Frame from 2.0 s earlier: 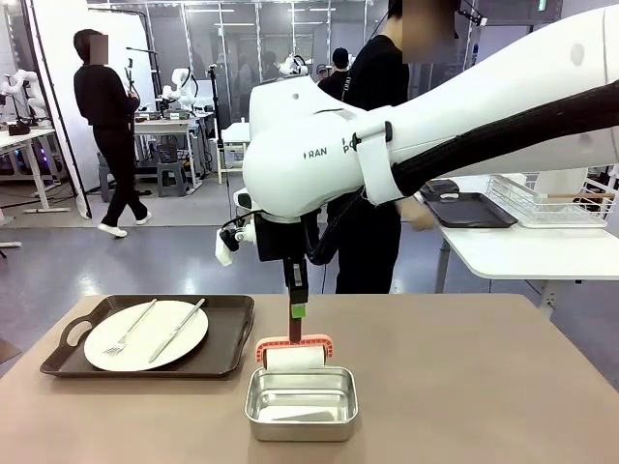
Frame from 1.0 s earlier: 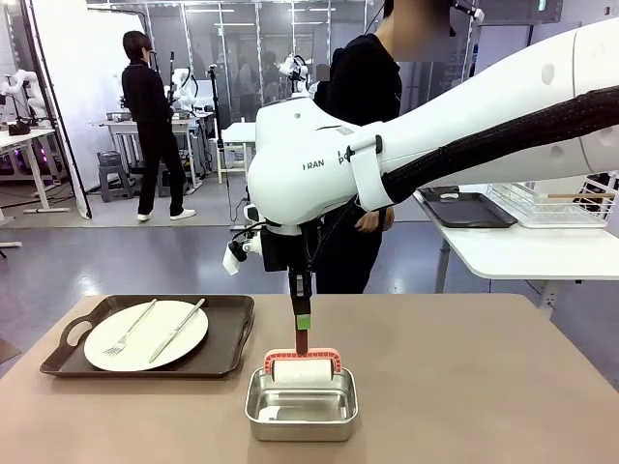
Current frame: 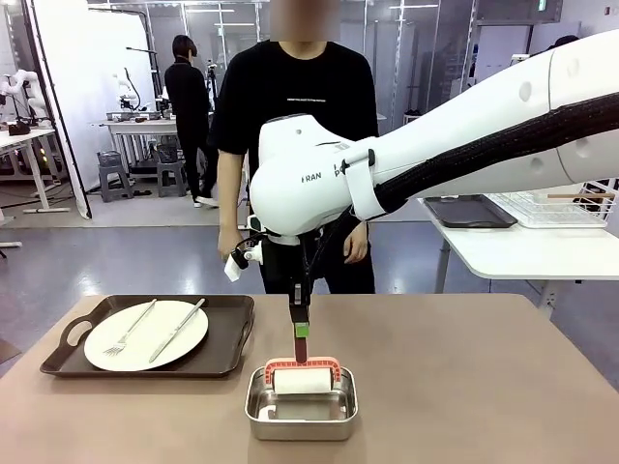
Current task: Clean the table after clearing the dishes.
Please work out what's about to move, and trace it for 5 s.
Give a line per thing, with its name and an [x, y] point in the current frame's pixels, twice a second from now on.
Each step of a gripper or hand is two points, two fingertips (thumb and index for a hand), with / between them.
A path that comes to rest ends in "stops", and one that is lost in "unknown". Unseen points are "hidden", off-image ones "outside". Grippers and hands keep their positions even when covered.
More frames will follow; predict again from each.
hand on the left: [240, 258]/[232, 265] [258, 263]/[253, 271] [268, 277]/[264, 286] [260, 287]/[254, 293] [254, 288]/[248, 294] [249, 288]/[244, 294] [249, 288]/[244, 294] [249, 288]/[244, 294] [249, 288]/[244, 294] [248, 288]/[242, 294] [221, 287]/[217, 293]
hand on the right: [345, 255]/[346, 263] [368, 275]/[368, 282] [374, 289]/[379, 295] [359, 287]/[363, 294] [352, 288]/[357, 295] [350, 288]/[355, 295] stops
robot's right gripper: [303, 328]/[302, 336] [303, 336]/[302, 344] [304, 337]/[303, 344] [306, 320]/[302, 342] [306, 309]/[301, 336] [306, 304]/[302, 333] stops

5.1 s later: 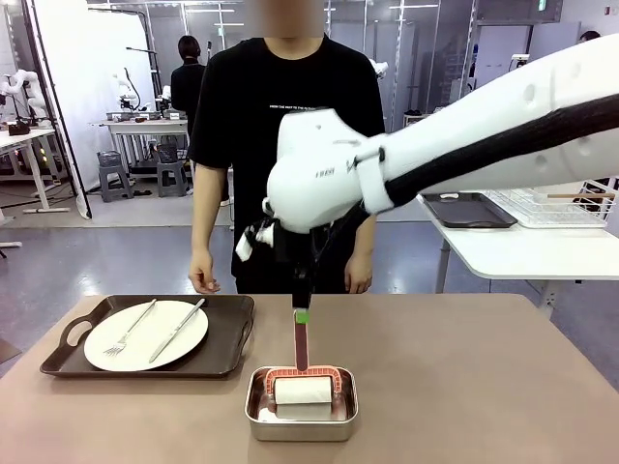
dark brown tray with handles: [153, 336] [153, 336] [153, 336] [153, 335] [165, 327] [221, 292] [321, 246] [435, 208] [463, 202] [469, 204] [470, 207]
white plate: [146, 335] [146, 335] [146, 335] [147, 334] [158, 326] [212, 290] [313, 243] [429, 206] [459, 200] [467, 201] [469, 205]
silver fork: [130, 330] [130, 330] [130, 330] [131, 329] [142, 321] [195, 285] [296, 243] [425, 210] [457, 203] [464, 203] [466, 207]
silver knife: [177, 331] [177, 331] [177, 331] [178, 330] [188, 322] [236, 286] [331, 242] [429, 204] [455, 197] [462, 198] [465, 201]
hand on the left: [212, 286]/[209, 293] [219, 289]/[210, 295] [178, 287]/[169, 293] [181, 292]/[172, 295] [191, 290]/[181, 291] [229, 261]/[217, 264] [299, 225]/[286, 230] [391, 200]/[386, 209] [420, 196]/[416, 204] [433, 197]/[427, 203] [433, 201]/[426, 208]
hand on the right: [347, 287]/[352, 294] [343, 288]/[349, 294] [339, 289]/[344, 295] [332, 285]/[336, 292] [322, 280]/[326, 286] [299, 267]/[310, 271] [349, 231]/[360, 233] [403, 192]/[403, 198] [420, 181]/[418, 188] [427, 178]/[427, 186] [430, 183]/[426, 189]
robot's left gripper: outside outside outside outside outside outside outside outside outside outside [62, 209]/[60, 235]
robot's right gripper: [309, 294]/[302, 322] [337, 246]/[318, 255] [427, 274]/[424, 256] [527, 298]/[534, 260] [604, 333]/[609, 291] outside stops

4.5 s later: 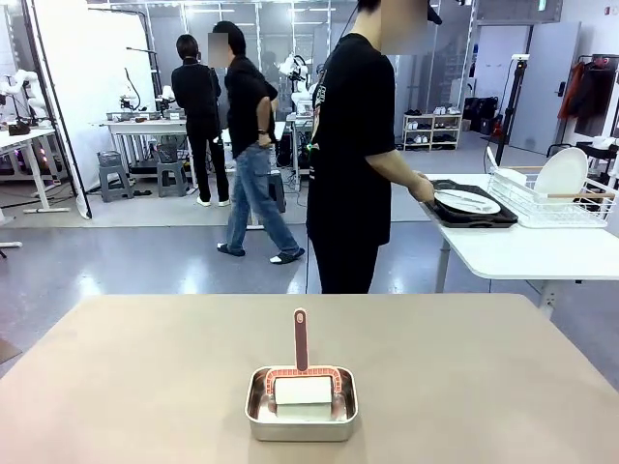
dark gray cloth: [436, 187] [436, 187] [436, 187] [436, 186] [438, 174] [442, 145] [447, 155] [451, 154] [454, 155] [453, 177] [450, 175]
hand on the left: [433, 197]/[427, 203] [433, 201]/[426, 208] [420, 214]/[416, 222] [385, 243]/[395, 246] [403, 235]/[408, 238] [423, 225]/[419, 231] [444, 167]/[444, 184] [444, 139]/[454, 157] [441, 131]/[457, 148] [446, 159]/[451, 177] [448, 159]/[451, 175]
hand on the right: [427, 178]/[427, 186] [430, 183]/[426, 189] [431, 187]/[426, 191] outside [420, 172]/[433, 164] [424, 147]/[436, 133] [427, 148]/[438, 138] [427, 144]/[437, 141] [430, 151]/[439, 153] [448, 203]/[457, 198] [444, 189]/[452, 188]
robot's left gripper: outside [62, 209]/[60, 235] [143, 254]/[142, 257] [143, 255]/[142, 257] [184, 256]/[188, 252] [253, 268]/[260, 256] [288, 282]/[296, 267] [294, 299]/[300, 283] [300, 314]/[304, 297] [303, 329]/[307, 312] [297, 346]/[302, 327]

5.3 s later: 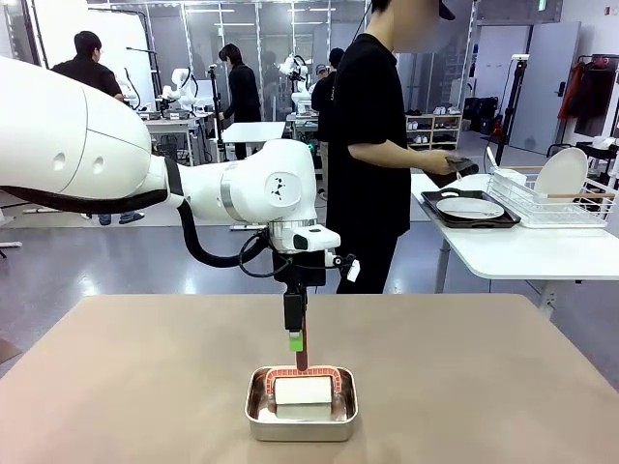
pink lint roller: [303, 372] [303, 372] [303, 372] [303, 373] [303, 373] [303, 370] [303, 361] [290, 339] [255, 304] [225, 317] [218, 325]
silver knife: [452, 168] [445, 154] [445, 150] [450, 154] [450, 155] [437, 148] [433, 146] [448, 139] [484, 123] [492, 157] [496, 168]
dark gray cloth: [451, 171] [447, 157] [453, 153] [468, 157] [469, 158] [438, 157] [428, 159] [428, 163] [434, 175] [436, 178] [446, 177]
hand on the left: [455, 155]/[458, 168] [453, 149]/[458, 160] [460, 148]/[466, 158] [475, 153]/[479, 163] [475, 154]/[478, 164] [447, 149]/[451, 160] [442, 149]/[444, 160] [445, 153]/[446, 164] [451, 166]/[451, 177] [447, 169]/[451, 181] [453, 165]/[455, 185]
hand on the right: [436, 165]/[443, 170] [429, 151]/[435, 156] [426, 146]/[432, 151] [426, 147]/[432, 153] [426, 147]/[431, 152] [423, 142]/[428, 146] [425, 139]/[432, 144] [447, 134]/[454, 135] [480, 122]/[485, 114] [490, 148]/[498, 141] [461, 189]/[470, 188]
robot's left gripper: [297, 350]/[302, 331] [300, 353]/[304, 335] [302, 354]/[304, 343] [303, 350]/[303, 349] [303, 351]/[304, 347] [303, 347]/[304, 343] [303, 344]/[304, 340] [297, 311]/[296, 308] [253, 275]/[248, 274] [217, 296]/[207, 296] [215, 300]/[206, 299]

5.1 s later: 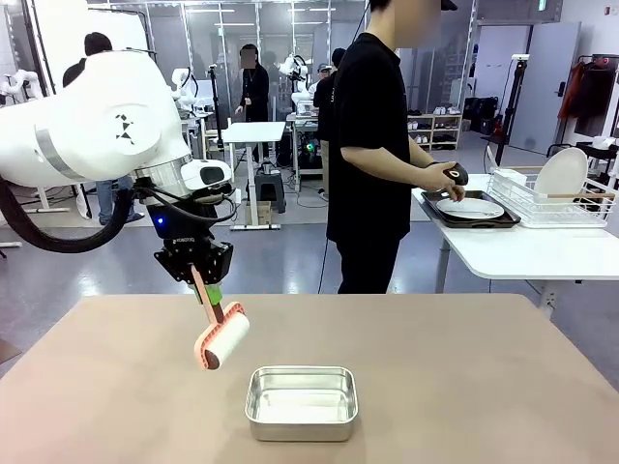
pink lint roller: [218, 326] [208, 331] [204, 337] [208, 338] [208, 340] [204, 344] [201, 347] [190, 347] [163, 348] [129, 348] [95, 348]
silver fork: [467, 210] [467, 210] [457, 179] [452, 162] [452, 161] [453, 166] [448, 164] [437, 150] [445, 142] [467, 140] [489, 139]
dark gray cloth: [449, 177] [442, 184] [453, 177] [455, 167] [461, 168] [476, 176] [468, 175] [434, 159] [429, 163] [432, 177] [435, 192]
hand on the left: [455, 163]/[456, 186] [447, 169]/[446, 188] [457, 165]/[455, 183] [458, 158]/[458, 172] [463, 159]/[465, 171] [475, 168]/[477, 180] [470, 165]/[472, 177] [442, 150]/[444, 161] [442, 152]/[441, 163] [444, 167]/[445, 177] [447, 182]/[448, 191]
hand on the right: [454, 198]/[462, 198] [452, 210]/[459, 206] [440, 174]/[450, 173] [429, 158]/[438, 161] [425, 155]/[431, 160] [423, 152]/[428, 158] [423, 149]/[429, 156] [427, 144]/[436, 148] [443, 138]/[453, 140] [464, 137]/[472, 139] [485, 136]/[491, 138]
robot's left gripper: [215, 300]/[206, 299] [205, 308]/[195, 310] [199, 318]/[191, 322] [199, 316]/[191, 320] [195, 322]/[188, 327] [192, 325]/[185, 329] [189, 328]/[182, 333] [180, 329]/[173, 333] [154, 330]/[147, 334] [117, 330]/[109, 335] [83, 329]/[75, 333]

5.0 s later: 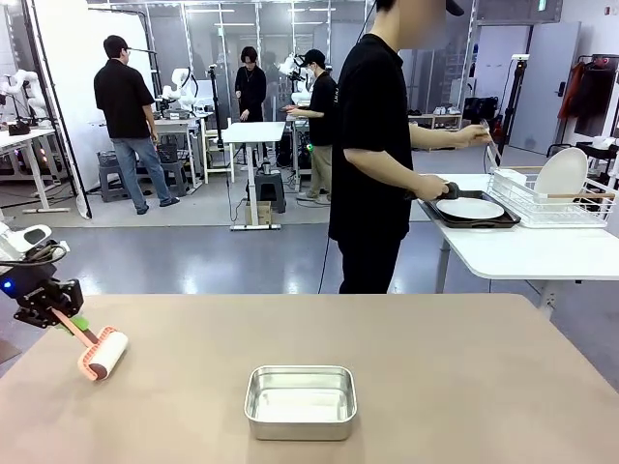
pink lint roller: [95, 348] [62, 348] [37, 344] [34, 326] [18, 303] [15, 298] [15, 298] [15, 298] [30, 288] [107, 251] [194, 264]
white plate: [470, 208] [470, 208] [469, 207] [466, 200] [458, 184] [456, 175] [450, 172] [450, 171] [453, 172] [449, 169] [458, 165]
silver fork: [489, 139] [494, 157] [496, 168] stops
dark gray cloth: [435, 192] [447, 191] [454, 189] [456, 178] [445, 182] [446, 172] [462, 185] [448, 179] [461, 174] [453, 186] [453, 162]
hand on the left: [447, 182]/[448, 191] [455, 181]/[452, 193] [460, 178]/[456, 190] [460, 162]/[465, 170] [450, 171]/[459, 181] [450, 160]/[460, 170] [462, 171]/[477, 178] [451, 166]/[461, 174] [462, 159]/[476, 166] [453, 169]/[467, 178] [449, 148]/[464, 155]
hand on the right: [485, 136]/[491, 138] [453, 173]/[458, 178] [434, 194]/[438, 201] [434, 188]/[436, 195] [430, 170]/[433, 179] [427, 161]/[432, 172] [424, 159]/[432, 171] [426, 157]/[432, 170] [426, 158]/[433, 171] [424, 157]/[431, 170] [430, 154]/[437, 167]
robot's left gripper: [83, 329]/[75, 333] [54, 328]/[45, 331] [25, 326]/[15, 329] [29, 311]/[18, 312] [10, 277]/outside [12, 274]/[0, 275] [11, 274]/outside [11, 274]/outside [21, 267]/[9, 268] [103, 223]/[94, 220] [200, 243]/[195, 238]

